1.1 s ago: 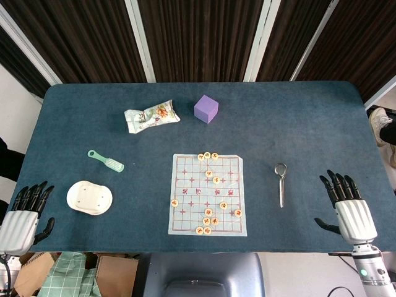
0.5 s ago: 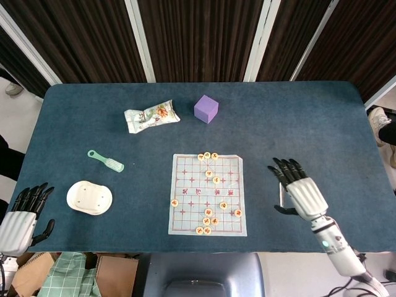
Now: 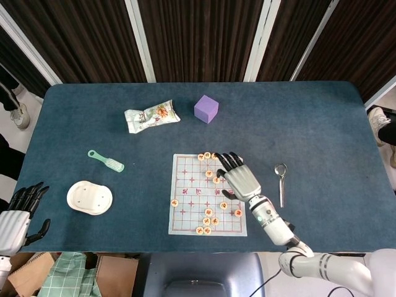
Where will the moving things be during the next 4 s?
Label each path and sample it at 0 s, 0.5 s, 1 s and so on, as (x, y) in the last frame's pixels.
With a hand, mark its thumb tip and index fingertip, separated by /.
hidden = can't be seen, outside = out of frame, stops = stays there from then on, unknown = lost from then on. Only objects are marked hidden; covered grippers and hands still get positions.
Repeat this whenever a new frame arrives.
round wooden Chinese chess piece: (216, 180) (216, 180) (216, 180) (216, 180) (219, 176) (224, 168) stops
right robot hand: (223, 191)/(218, 175) (223, 186)/(219, 171) (221, 185)/(216, 172) (217, 185)/(214, 175) (220, 180)/(217, 171) (224, 173)/(223, 164) (224, 171)/(222, 158) (226, 172)/(221, 150) (231, 174)/(224, 146)

